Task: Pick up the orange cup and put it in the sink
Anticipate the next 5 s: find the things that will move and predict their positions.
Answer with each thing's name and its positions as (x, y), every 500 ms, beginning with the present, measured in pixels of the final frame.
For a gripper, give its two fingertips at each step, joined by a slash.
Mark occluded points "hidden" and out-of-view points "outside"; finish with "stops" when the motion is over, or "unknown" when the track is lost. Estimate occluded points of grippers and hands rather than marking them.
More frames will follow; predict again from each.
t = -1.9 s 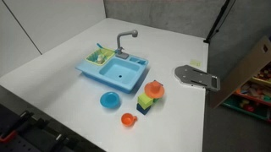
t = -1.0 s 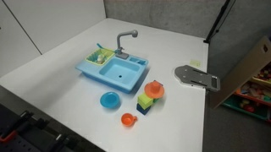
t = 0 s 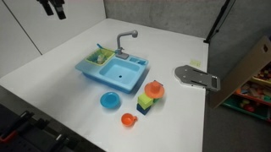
gripper: (62, 19)/(51, 16) (95, 19)/(85, 15) (125, 38)/(116, 32) (140, 57)/(132, 49) (140, 56)/(131, 48) (134, 58)/(128, 49) (139, 64)/(135, 53) (153, 74)/(148, 61) (159, 88)/(156, 73) (158, 93)/(155, 79) (156, 93)/(153, 80)

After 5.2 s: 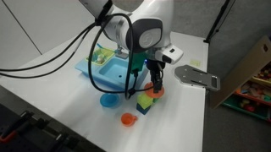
small orange tumbler cup: (155, 87) (154, 83) (146, 73) (134, 69) (120, 70) (118, 69) (121, 70) (121, 72) (121, 73) stops
gripper: (156, 93)/(153, 81) (155, 85)/(153, 80) (148, 71)/(146, 66) (132, 70)/(130, 66) (119, 70)/(117, 66) (118, 67)/(116, 64) (122, 69)/(120, 66) (122, 72)/(120, 69) (123, 74)/(121, 69) (127, 68)/(123, 60) (125, 66)/(119, 58)

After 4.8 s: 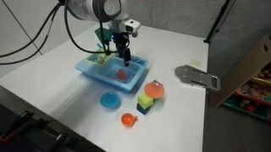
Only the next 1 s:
gripper: (127, 66)/(121, 58) (123, 64)/(115, 56) (113, 52)/(101, 45)

